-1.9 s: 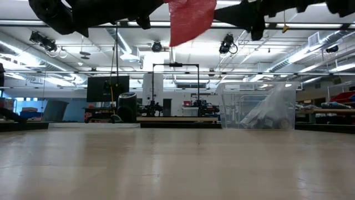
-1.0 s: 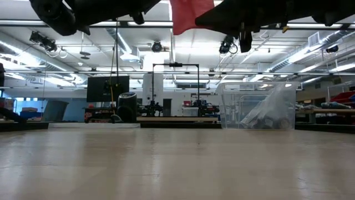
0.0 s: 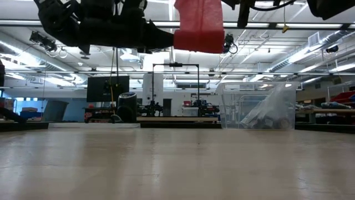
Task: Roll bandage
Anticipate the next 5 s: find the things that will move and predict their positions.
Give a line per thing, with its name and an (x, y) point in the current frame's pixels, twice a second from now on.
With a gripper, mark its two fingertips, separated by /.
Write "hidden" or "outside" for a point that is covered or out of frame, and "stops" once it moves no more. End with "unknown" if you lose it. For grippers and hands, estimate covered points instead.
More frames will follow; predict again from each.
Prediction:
red bandage roll: (199, 30) (201, 21) (202, 13) (202, 13) (201, 10) (201, 7) (200, 4) (200, 6) (200, 9) (200, 13) (200, 15)
robot's left gripper: (183, 40)/(183, 40) (183, 18)/(183, 18) (182, 15)/(182, 15) (181, 14)/(181, 14) (181, 15)/(181, 15) (180, 10)/(180, 10) (180, 8)/(180, 8) (179, 11)/(179, 11) (179, 19)/(179, 19) stops
robot's right gripper: outside (201, 6)/(201, 7) outside (209, 2)/(212, 14) outside outside outside outside outside outside/(191, 13) (191, 8)/(191, 9)

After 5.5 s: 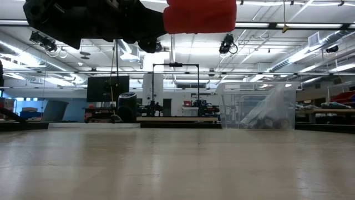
red bandage roll: (200, 16) (200, 16) (200, 17) (199, 18) (199, 21) (198, 18) (198, 17) (198, 17) (199, 22) (200, 27) hidden
robot's left gripper: (179, 21)/(179, 21) (179, 21)/(179, 21) (179, 21)/(179, 21) (178, 26)/(178, 26) (178, 26)/(178, 26) (177, 23)/(177, 23) (177, 20)/(177, 20) (177, 21)/(177, 21) (177, 23)/(177, 23) (180, 33)/(180, 33) (176, 1)/(176, 1)
robot's right gripper: (192, 1)/(191, 8) (195, 8)/(194, 12) (198, 6)/(198, 6) (203, 5)/(203, 5) outside/(189, 5) (182, 5)/(181, 16) (181, 0)/(180, 13) (176, 4)/(176, 8) outside outside (194, 5)/(194, 5)

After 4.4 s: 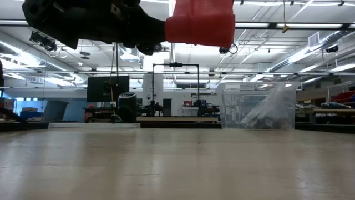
red bandage roll: (200, 27) hidden hidden hidden hidden hidden (202, 2) (202, 4) (202, 8) hidden hidden
robot's left gripper: (179, 30)/(179, 30) (176, 9)/(176, 9) outside outside outside outside outside outside outside outside outside
robot's right gripper: outside (194, 1)/(194, 1) outside outside outside outside outside outside outside outside outside

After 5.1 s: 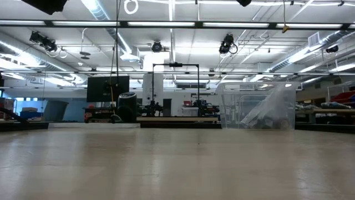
red bandage roll: hidden hidden hidden hidden hidden hidden hidden hidden (195, 1) (189, 26) (188, 28)
robot's left gripper: outside outside outside outside outside outside outside outside outside (171, 21)/(171, 21) (170, 24)/(170, 24)
robot's right gripper: outside outside outside outside outside outside outside outside outside outside (184, 7)/outside

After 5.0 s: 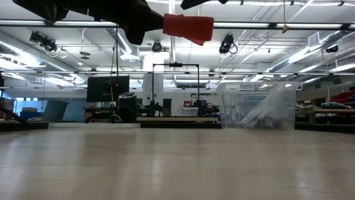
red bandage roll: (188, 28) (188, 30) (188, 30) (192, 35) (207, 73) (203, 99) (201, 118) (200, 125) (202, 126) (201, 126) (198, 126)
robot's left gripper: (170, 24)/(170, 24) (170, 26)/(170, 26) (170, 26)/(170, 26) (169, 25)/(170, 26) (161, 39)/(162, 38) (170, 64)/(170, 64) (190, 86)/(190, 86) (186, 99)/(186, 99) (178, 117)/(178, 117) (167, 121)/(167, 121) (166, 97)/(166, 97)
robot's right gripper: (184, 7)/outside (188, 31)/(192, 22) (188, 35)/(189, 33) (194, 32)/(194, 30) (208, 77)/(208, 75) (203, 115)/(201, 109) (202, 120)/(197, 110) (201, 115)/(195, 102) (192, 98)/(191, 95) (188, 111)/(188, 111) (177, 123)/(177, 122)

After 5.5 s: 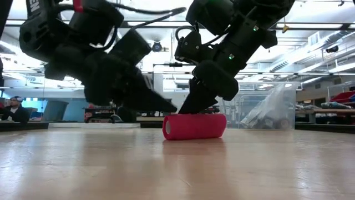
robot's left gripper: (175, 110)/(175, 110) (179, 119)/(179, 119) (178, 121)/(178, 121) (178, 122)/(178, 122) (178, 122)/(178, 122) (178, 122)/(178, 122) (180, 117)/(180, 117) (181, 113)/(181, 113) (168, 96)/(168, 96) (182, 99)/(182, 99) (187, 118)/(187, 118)
robot's right gripper: (179, 121)/(179, 121) (178, 124)/(178, 124) (180, 112)/(180, 112) (196, 126)/(196, 126) (197, 113)/(197, 113) (189, 120)/(189, 120) (198, 92)/(198, 92) (197, 122)/(197, 122) (194, 121)/(194, 121) (192, 119)/(192, 119) (195, 122)/(195, 122)

